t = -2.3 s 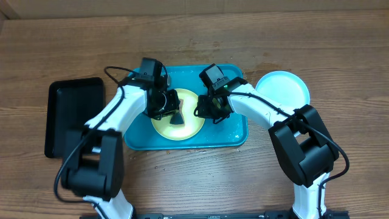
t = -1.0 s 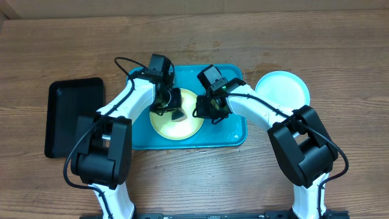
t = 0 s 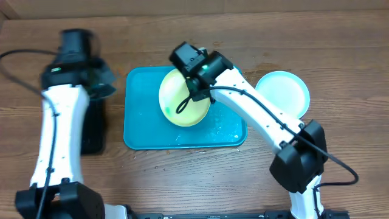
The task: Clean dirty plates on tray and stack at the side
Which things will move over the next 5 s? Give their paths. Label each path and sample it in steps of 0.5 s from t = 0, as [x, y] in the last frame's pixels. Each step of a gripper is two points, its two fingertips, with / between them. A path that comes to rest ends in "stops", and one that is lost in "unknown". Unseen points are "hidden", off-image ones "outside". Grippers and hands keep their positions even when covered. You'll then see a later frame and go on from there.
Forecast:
yellow plate: [185, 97] [212, 87] [239, 77] [269, 72] [287, 87] [282, 96] stops
dark green sponge: [102, 88] [97, 92] [92, 96] [88, 100] [88, 100] [84, 106] [78, 117] [75, 121] stops
robot's left gripper: [99, 80]/[99, 80] [83, 96]/[83, 96] [83, 95]/[84, 95] [83, 95]/[84, 95] [83, 95]/[83, 95] [78, 98]/[78, 98] [72, 120]/[75, 114] [79, 114]/[87, 100] [84, 94]/[91, 82] [90, 112]/[119, 111] [95, 150]/[137, 155]
robot's right gripper: [211, 86]/[211, 86] [203, 59]/[203, 59] [229, 63]/[229, 63] [307, 74]/[307, 74] [309, 91]/[315, 94] [281, 88]/[294, 93] [236, 90]/[252, 90] [216, 94]/[245, 91] [254, 117]/[293, 113] [276, 147]/[316, 144] [271, 147]/[309, 146]

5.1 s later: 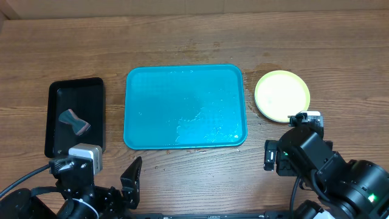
robot's left gripper: [94, 150]/[136, 155] [93, 151]/[135, 155] [93, 151]/[135, 155] [93, 151]/[135, 155] [93, 151]/[135, 155] [93, 151]/[135, 155] [93, 151]/[135, 155] [93, 151]/[135, 155] [120, 137]/[155, 156] [120, 126]/[151, 133] [111, 129]/[140, 127]
robot's right gripper: [270, 147]/[308, 145] [270, 146]/[308, 145] [292, 109]/[329, 114] [277, 122]/[306, 118] [270, 130]/[299, 118] [275, 127]/[304, 120] stops

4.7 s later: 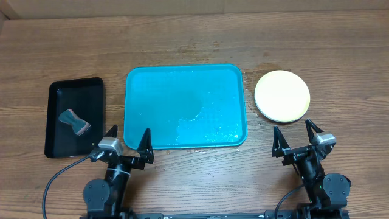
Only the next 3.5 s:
robot's left gripper: [116, 126]/[146, 128] [109, 129]/[139, 127] stops

